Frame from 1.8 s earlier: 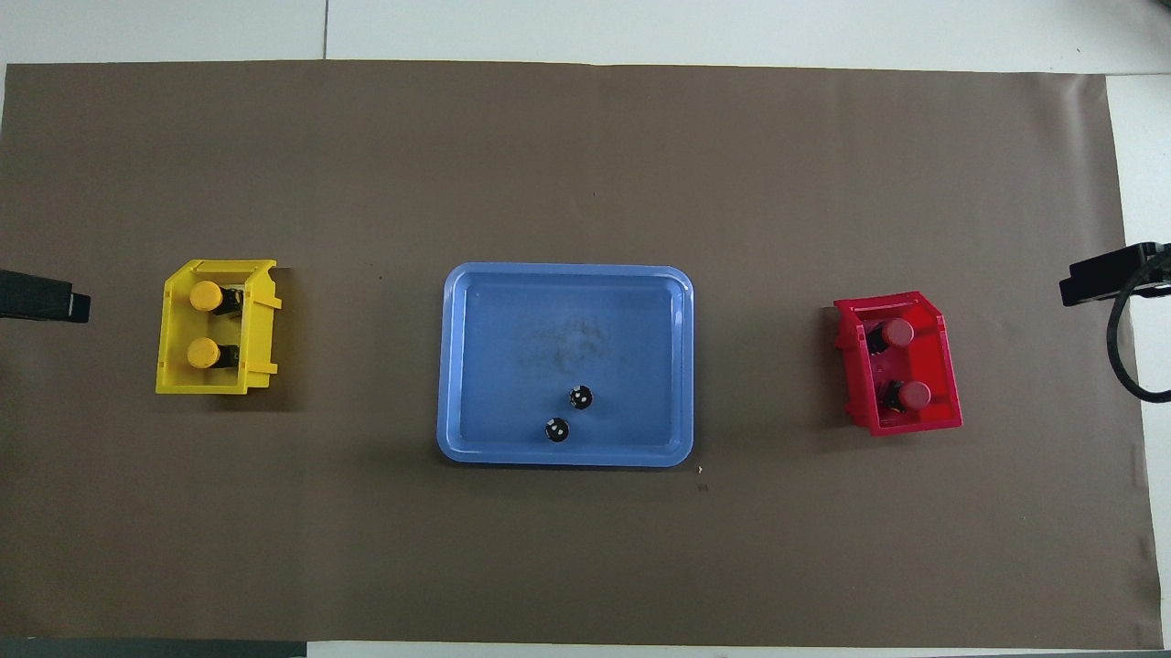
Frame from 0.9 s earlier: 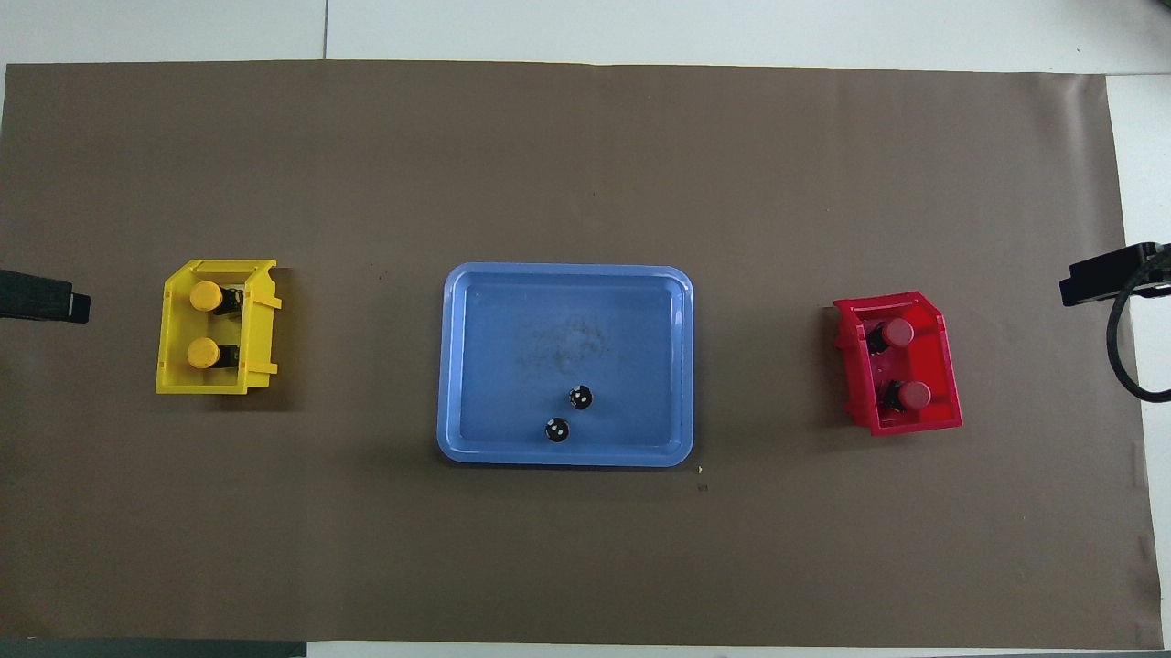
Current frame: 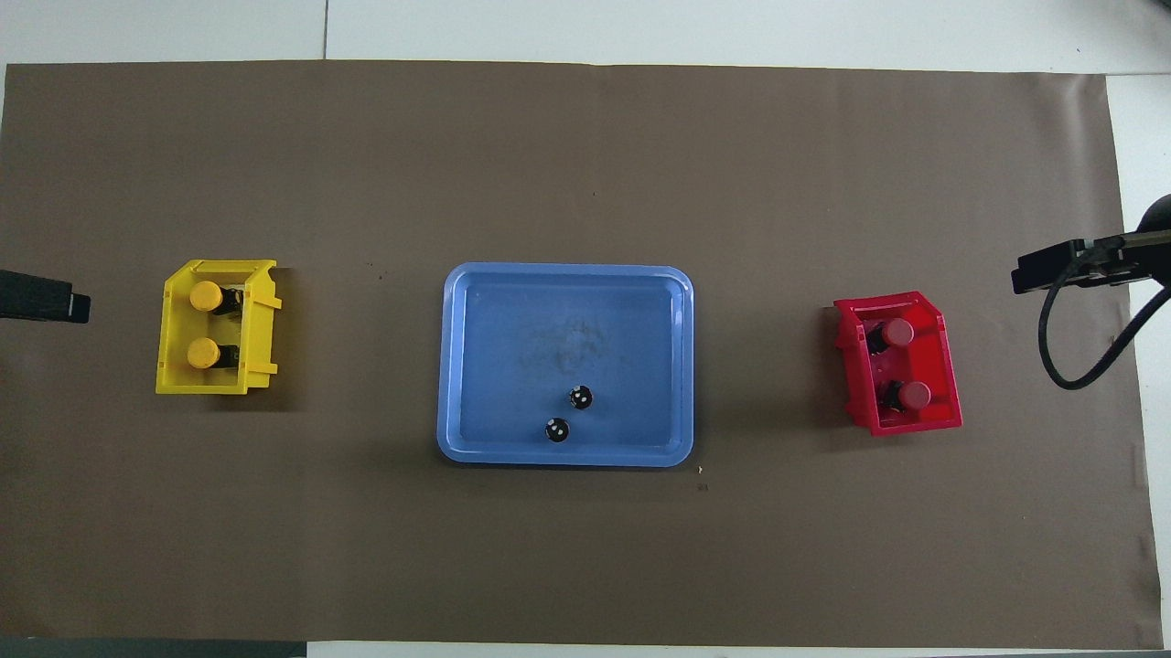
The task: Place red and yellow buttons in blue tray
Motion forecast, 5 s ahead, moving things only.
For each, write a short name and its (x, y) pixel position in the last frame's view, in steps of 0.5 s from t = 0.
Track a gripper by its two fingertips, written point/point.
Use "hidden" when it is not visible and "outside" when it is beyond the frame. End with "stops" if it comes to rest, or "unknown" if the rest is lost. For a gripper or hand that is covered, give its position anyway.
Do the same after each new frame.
red push button: (893, 334) (893, 334) (893, 334) (893, 334) (893, 334) (893, 334) (893, 334) (893, 334) (915, 315) (894, 268) (732, 280)
robot's left gripper: (73, 308)/outside (73, 308)/outside (74, 308)/outside (75, 319)/outside (81, 329)/outside (137, 301)/(49, 301) (157, 274)/(78, 275) (178, 267)/(112, 270) (186, 268)/(130, 276) (202, 272)/(151, 280) (217, 274)/(167, 283)
robot's right gripper: (1111, 272)/(1021, 280) (978, 290)/(912, 297) (933, 307)/(877, 315) (925, 317)/(871, 324) (923, 317)/(872, 324) (919, 321)/(870, 328) (917, 325)/(872, 332) (908, 329)/(879, 334) (926, 313)/(895, 318) (922, 261)/(887, 268) (741, 269)/(706, 270)

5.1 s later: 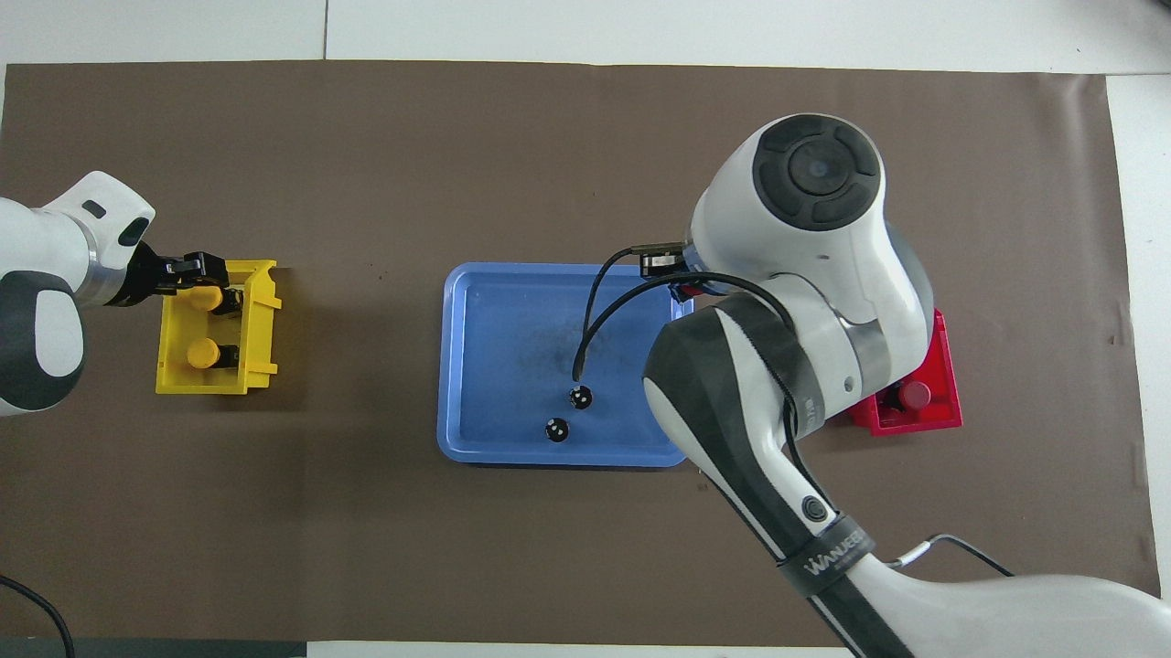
red push button: (690, 285) hidden hidden hidden (584, 316) stops
yellow push button: (214, 296) (214, 296) (214, 296) (181, 293) (226, 299) (421, 318) (499, 316) hidden hidden (536, 325) (536, 325)
robot's left gripper: (219, 276)/(169, 285) (227, 290)/(180, 298) (220, 292)/(192, 297) (198, 291)/(167, 297) (227, 277)/(192, 288) (448, 300)/(415, 312) (513, 302)/(485, 314) (544, 319)/(517, 331) (549, 313)/(514, 329) (549, 300)/(507, 319) (381, 242)/(303, 267)
robot's right gripper: (710, 277)/(676, 278) (613, 310)/(582, 310) (598, 313)/(568, 313) (609, 306)/(556, 306) (748, 242)/(687, 245) (951, 299)/(889, 308) (950, 348)/(894, 356) (938, 361)/(885, 369) (948, 374)/(897, 383) (946, 377)/(896, 386) (936, 380)/(888, 390)

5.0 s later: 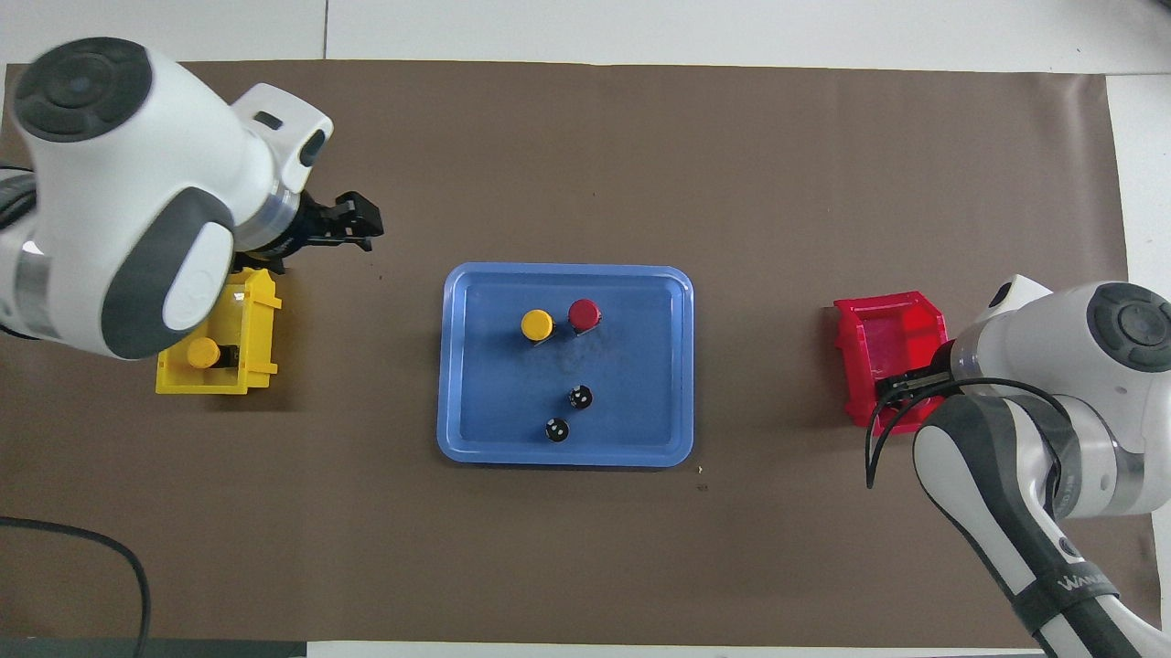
red push button: (909, 395) (909, 395) (909, 395) (912, 377) (886, 311) hidden hidden hidden (648, 309) stops
yellow push button: (210, 355) (210, 355) (210, 355) (210, 355) (211, 352) (215, 340) (218, 328) (258, 320) (406, 314) (472, 316) (481, 321)
robot's left gripper: (353, 239)/(273, 261) (141, 275)/(70, 280) (197, 318)/(142, 319) (214, 336)/(161, 337) (221, 341)/(169, 342) (220, 346)/(180, 347) (194, 334)/(162, 336) (262, 304)/(226, 312) (417, 296)/(385, 307) (474, 300)/(445, 311) (485, 304)/(458, 316)
robot's right gripper: (934, 381)/(887, 390) (931, 384)/(884, 394) (924, 392)/(889, 399) (934, 375)/(904, 381) (860, 303)/(826, 305) (695, 303)/(662, 303) (671, 317)/(641, 318) (664, 316)/(635, 317) (708, 294)/(640, 296) (875, 237)/(788, 225) (1085, 255)/(980, 247)

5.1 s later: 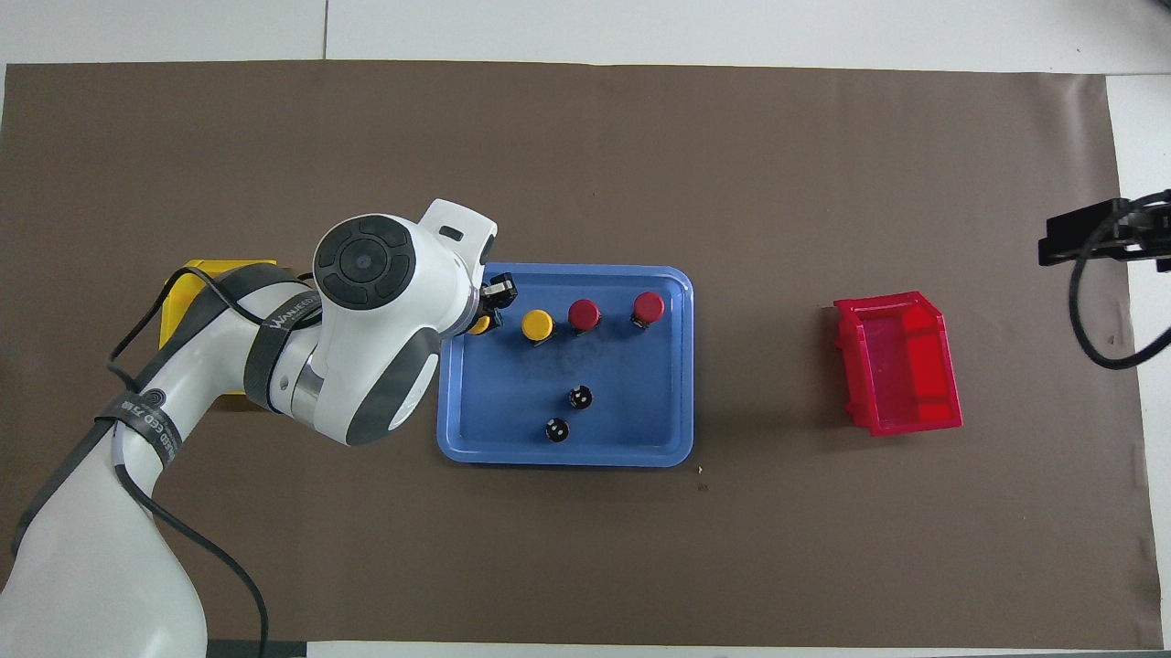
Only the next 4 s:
robot's left gripper: (485, 305)/(458, 317) (484, 310)/(456, 321) (492, 317)/(464, 327) (497, 314)/(462, 328) (497, 300)/(457, 316) (419, 274)/(344, 290) (267, 260)/(182, 276) (105, 286)/(4, 292) (110, 284)/(8, 288)
robot's right gripper: (1159, 256)/(1048, 251) outside/(1118, 272) outside/(1119, 275) outside/(1120, 276) outside/(1111, 275) stops

